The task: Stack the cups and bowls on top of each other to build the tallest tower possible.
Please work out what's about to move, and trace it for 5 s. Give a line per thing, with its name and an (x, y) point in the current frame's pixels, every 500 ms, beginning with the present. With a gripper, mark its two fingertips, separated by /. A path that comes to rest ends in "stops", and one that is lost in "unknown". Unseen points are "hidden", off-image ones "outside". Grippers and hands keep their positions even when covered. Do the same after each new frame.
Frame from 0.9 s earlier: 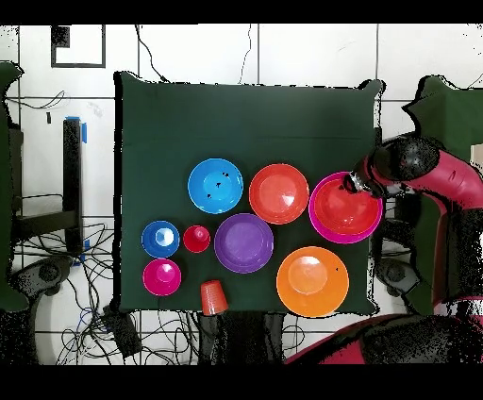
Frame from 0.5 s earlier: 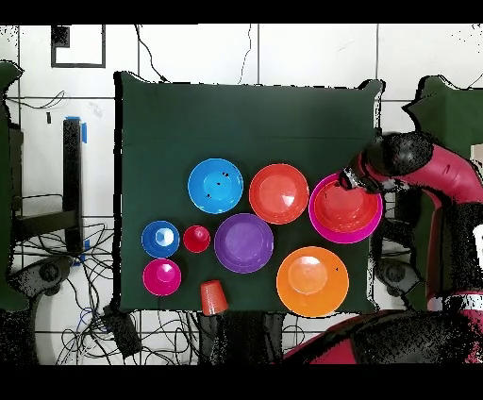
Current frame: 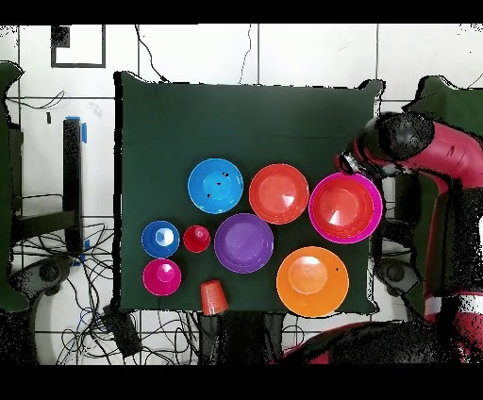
gripper: (346, 165)/(359, 158) (367, 147)/(382, 138) (380, 141)/(398, 131) (364, 155)/(381, 146) (342, 178)/(357, 169) (328, 189)/(343, 182) (316, 197)/(331, 192) (313, 215)/(328, 211) (320, 229)/(336, 228) (330, 236)/(346, 237) (328, 235)/(345, 237)

